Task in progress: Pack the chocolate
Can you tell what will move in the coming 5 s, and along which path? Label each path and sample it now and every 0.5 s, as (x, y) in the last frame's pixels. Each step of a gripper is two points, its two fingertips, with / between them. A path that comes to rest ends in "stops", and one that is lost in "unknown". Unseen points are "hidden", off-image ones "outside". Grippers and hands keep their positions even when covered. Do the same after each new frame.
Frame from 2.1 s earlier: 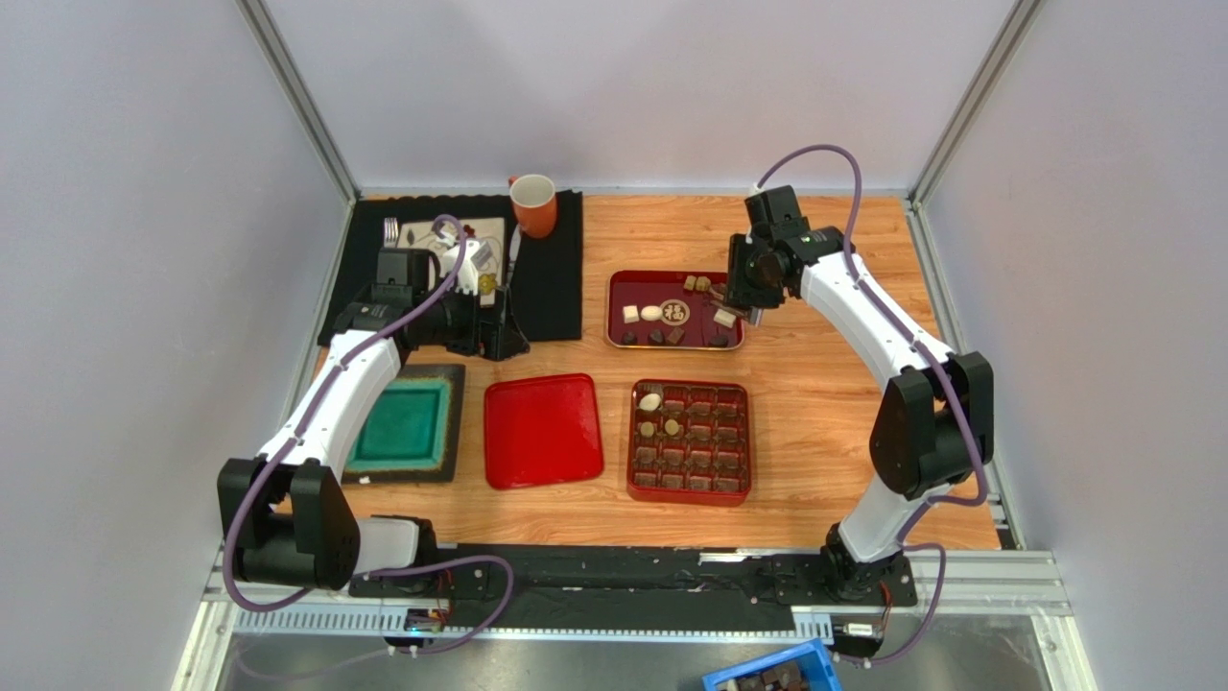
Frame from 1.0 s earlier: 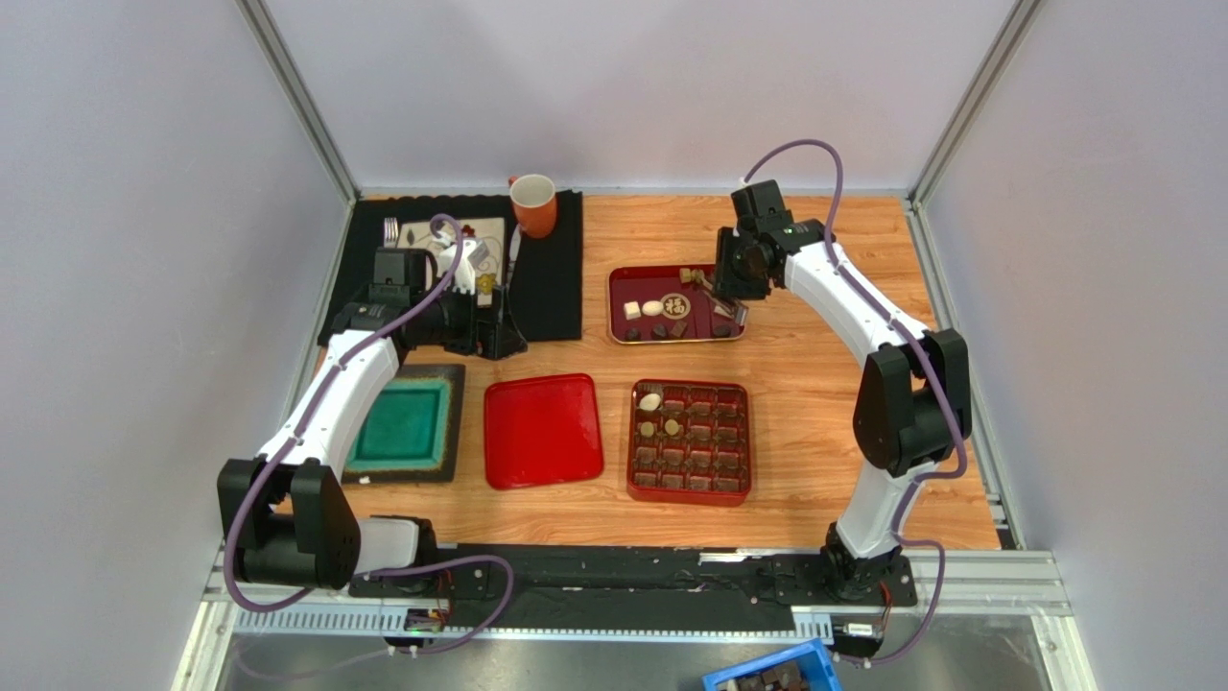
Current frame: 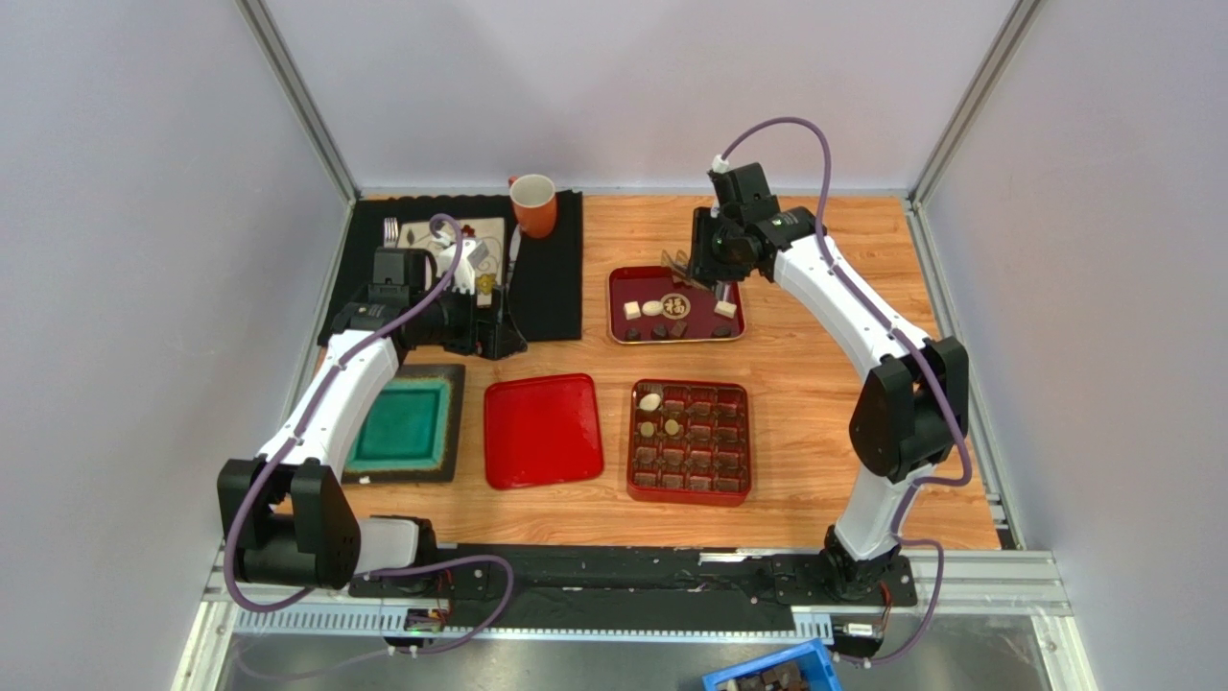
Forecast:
metal tongs: (697, 274) (700, 280) (706, 290) (700, 288) (698, 288) (700, 286) (725, 314) (760, 392) (767, 434) (764, 451) (755, 419)
round caramel chocolate: (679, 276) (679, 276) (679, 276) (679, 275) (679, 274) (678, 270) (690, 288) (712, 359) (713, 409) (708, 430) (702, 430)
robot's left gripper: (486, 338)/(525, 345) (485, 338)/(524, 345) (485, 337)/(523, 345) (484, 338)/(522, 345) (483, 340)/(521, 347) (508, 333)/(545, 340) (566, 276)/(604, 283) (589, 305)/(627, 316) stops
robot's right gripper: (693, 272)/(710, 273) (695, 279)/(712, 280) (697, 288)/(713, 289) (694, 288)/(710, 289) (693, 285)/(708, 286) (695, 285)/(706, 286) (719, 304)/(730, 305) (761, 390)/(773, 391) (766, 438)/(777, 440) (759, 451)/(772, 452) (757, 441)/(775, 442)

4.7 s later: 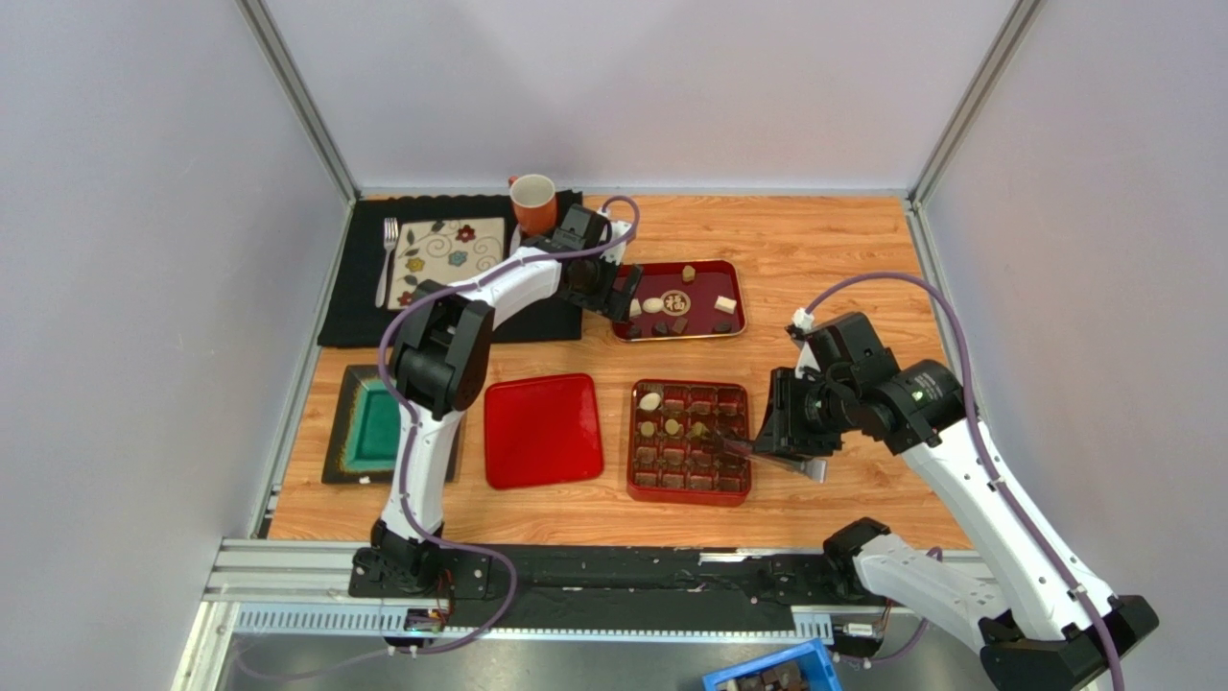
metal tongs: (762, 451) (749, 388) (732, 323) (713, 275) (703, 280) (689, 290) (694, 294) (734, 318) (767, 393) (781, 435) (769, 409)
round caramel chocolate: (689, 273) (689, 274) (686, 276) (678, 279) (671, 282) (670, 282) (674, 282) (700, 294) (727, 371) (737, 420) (733, 428)
square white chocolate: (633, 307) (633, 307) (631, 309) (625, 315) (619, 321) stops
robot's left gripper: (589, 304)/(627, 319) (587, 306)/(624, 322) (581, 313)/(618, 331) (583, 317)/(614, 336) (584, 326)/(611, 347) stops
robot's right gripper: (756, 449)/(774, 451) (760, 401)/(779, 402) (729, 313)/(749, 314) (709, 275)/(728, 276) (698, 277)/(718, 278) (684, 284)/(703, 284) (689, 284)/(701, 284) (731, 314)/(744, 314) (769, 406)/(783, 407) (774, 433)/(790, 435) (769, 426)/(793, 428)

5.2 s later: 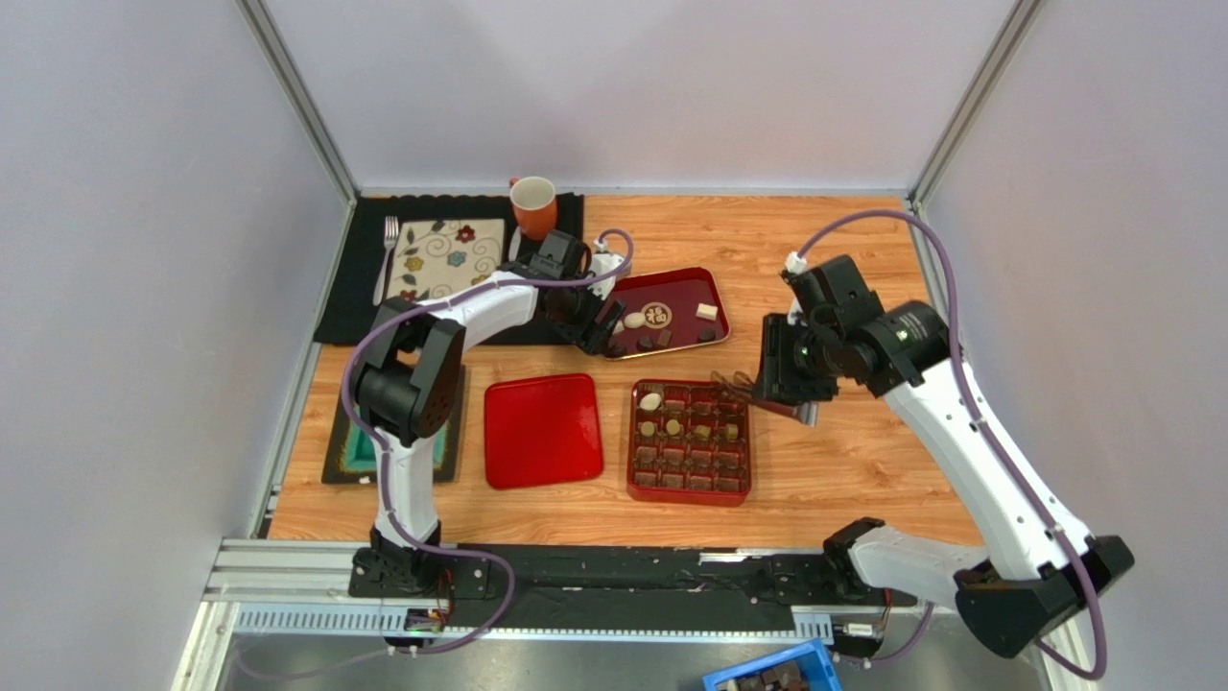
metal tongs: (764, 397) (703, 319) (666, 302) (659, 309) (655, 316) (646, 314) (633, 316) (625, 325) (629, 340) stops
robot's left gripper: (582, 330)/(608, 351) (576, 317)/(604, 336) (550, 313)/(581, 328) (549, 315)/(580, 329) (547, 321)/(578, 336) stops
robot's right gripper: (757, 394)/(780, 395) (697, 314)/(718, 314) (663, 301)/(683, 301) (651, 307)/(671, 306) (654, 312)/(675, 310) (637, 316)/(657, 312) (629, 305)/(650, 301) (618, 316)/(639, 311) (626, 340)/(646, 335) stops

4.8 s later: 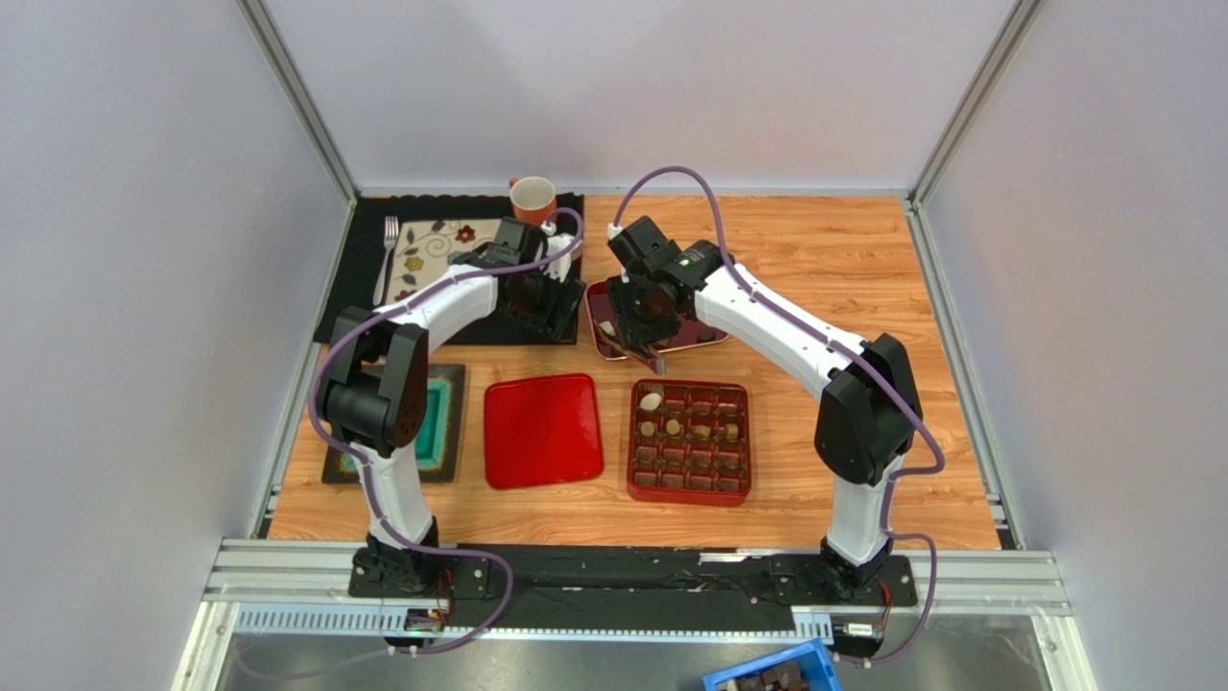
metal tongs: (631, 345) (629, 338) (657, 319) (659, 330) (635, 332) (633, 332) (639, 337) (639, 338) (650, 318) (689, 334) (717, 374)
square white chocolate: (606, 328) (608, 330) (606, 332) (607, 332) (608, 332) (608, 332) (610, 330) (612, 328) (621, 316) (655, 325) (682, 362)
robot's right gripper: (626, 344)/(645, 340) (627, 334)/(642, 330) (651, 312)/(667, 309) (649, 329)/(671, 325) (627, 323)/(647, 320) (628, 324)/(648, 321) (635, 330)/(654, 328) (638, 330)/(653, 328) (647, 308)/(663, 306) (685, 323)/(701, 321) (714, 370)/(730, 368)

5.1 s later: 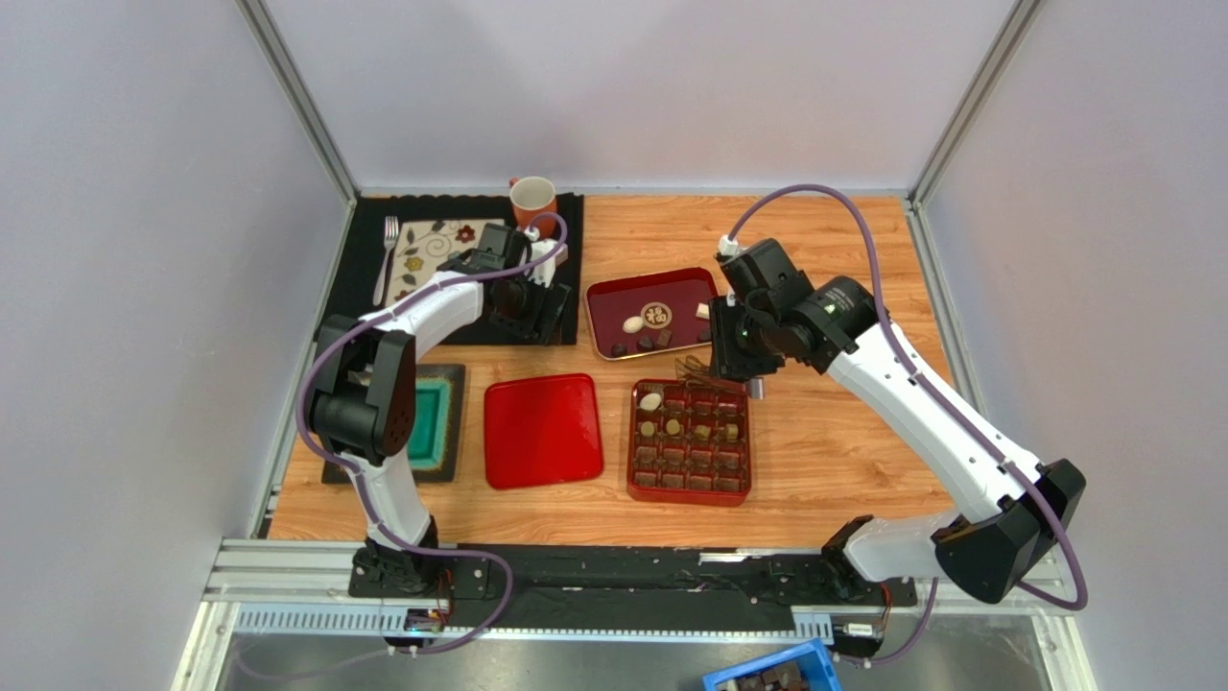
metal tongs: (719, 378) (717, 378) (711, 375) (710, 371) (694, 344) (673, 320) (662, 311) (665, 314) (688, 321) (694, 325) (697, 326)
square white chocolate: (685, 367) (682, 368) (686, 367) (702, 371) (718, 377) stops
robot's right gripper: (715, 371)/(731, 369) (709, 363)/(731, 361) (704, 365)/(724, 364) (705, 371)/(719, 370) (697, 336)/(709, 335) (665, 309)/(685, 307) (659, 302)/(679, 300) (661, 304)/(676, 302) (662, 304)/(675, 303) (684, 341)/(727, 332) (680, 326)/(732, 313)

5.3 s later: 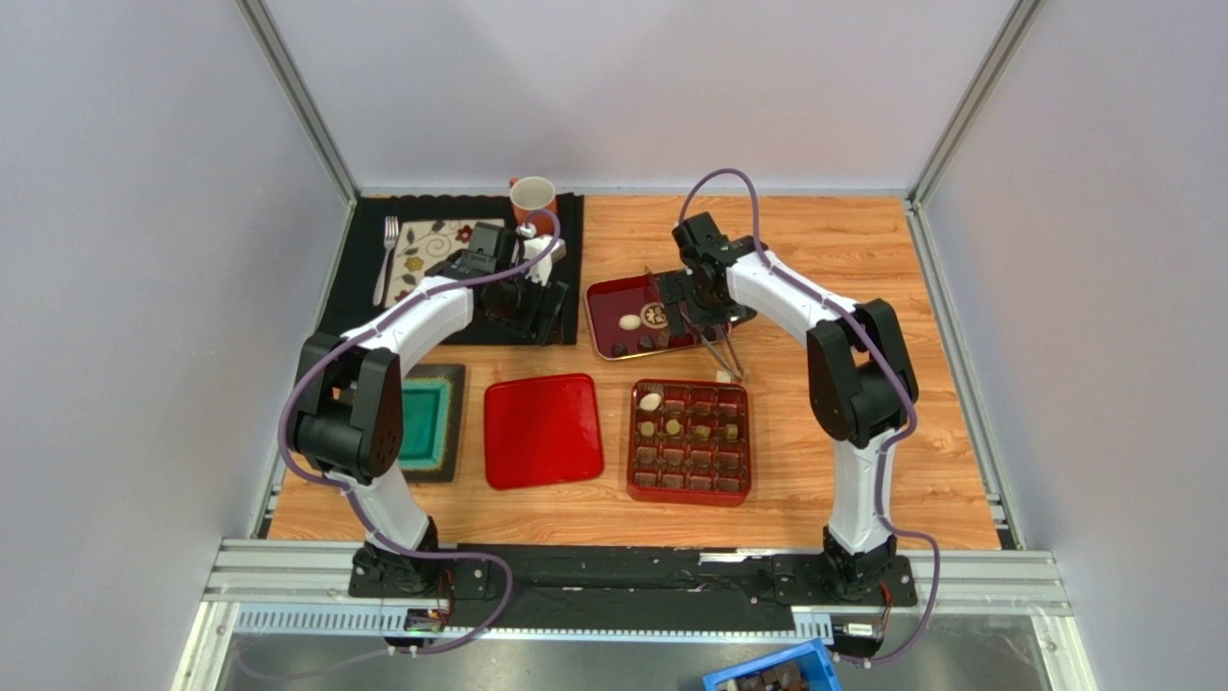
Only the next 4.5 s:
red compartment chocolate box: (689, 441) (689, 441) (689, 441) (689, 441) (690, 443) (694, 447) (697, 449) (697, 450) (706, 462) (712, 468)
metal tongs: (697, 326) (691, 324) (704, 314) (723, 300) (729, 318) (731, 326) (733, 353) (734, 400) (742, 409) (715, 351)
round caramel chocolate: (702, 430) (702, 430) (702, 430) (702, 430) (703, 431) (706, 435) (710, 438) (710, 438) (715, 447) (719, 453)
robot's left gripper: (531, 327)/(562, 340) (557, 335)/(585, 351) (586, 330)/(613, 349) (606, 344)/(632, 364) (617, 353)/(642, 374) (610, 381)/(634, 404) (611, 378)/(633, 404) (621, 339)/(646, 362) (635, 377)/(657, 403) (606, 351)/(632, 375)
robot's right gripper: (683, 334)/(733, 322) (683, 335)/(717, 327) (695, 326)/(713, 323) (718, 309)/(736, 309) (724, 326)/(742, 326) (721, 329)/(739, 329) (720, 369)/(737, 368) (726, 408)/(741, 408) (736, 422)/(751, 422) (712, 354)/(729, 353)

